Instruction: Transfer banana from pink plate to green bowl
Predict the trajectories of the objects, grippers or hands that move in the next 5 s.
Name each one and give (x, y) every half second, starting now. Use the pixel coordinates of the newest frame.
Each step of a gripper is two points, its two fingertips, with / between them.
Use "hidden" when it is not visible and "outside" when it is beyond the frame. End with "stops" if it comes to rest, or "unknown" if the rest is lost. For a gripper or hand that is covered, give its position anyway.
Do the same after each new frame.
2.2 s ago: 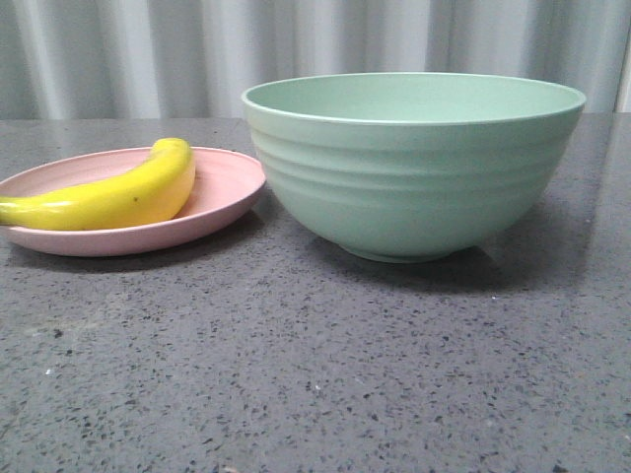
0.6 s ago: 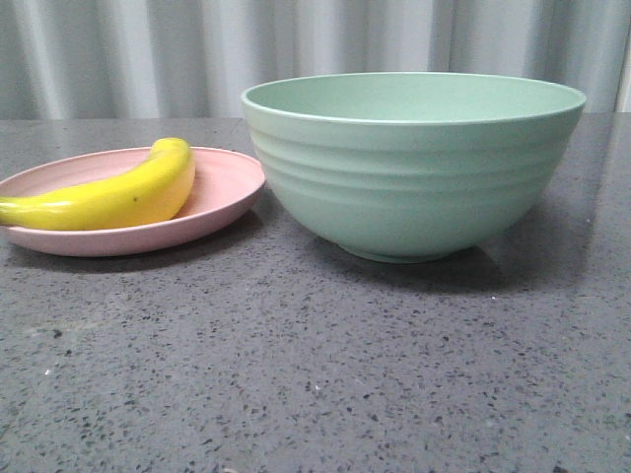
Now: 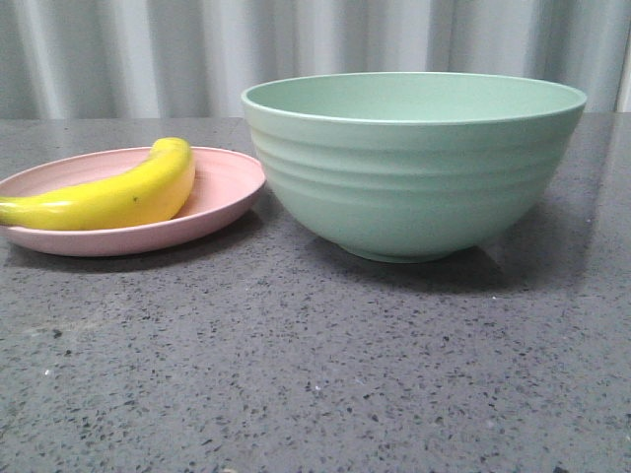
yellow banana: (116, 195) (116, 195) (116, 195) (116, 195) (116, 195) (116, 195) (116, 195) (115, 193) (114, 137) (141, 49) (191, 47)
left black gripper: outside outside outside outside outside (138, 146)/(114, 149) (168, 198)/(130, 178) (174, 212)/(136, 186) (176, 150)/(141, 128) (230, 52)/(189, 34) (303, 38)/(257, 26)

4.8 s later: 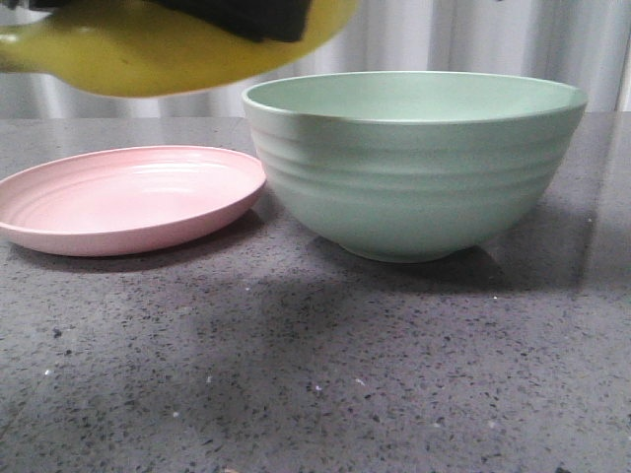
yellow banana: (182, 39) (204, 59) (226, 79) (312, 65) (389, 94) (402, 131) (399, 136) stops
left black gripper: (298, 37)/(251, 24) (311, 40)/(267, 29) (325, 42)/(282, 35) outside outside outside outside outside outside outside outside
right black gripper: outside outside (330, 15)/(382, 33) outside (381, 33)/(450, 34) (376, 27)/(449, 38) outside outside outside outside outside

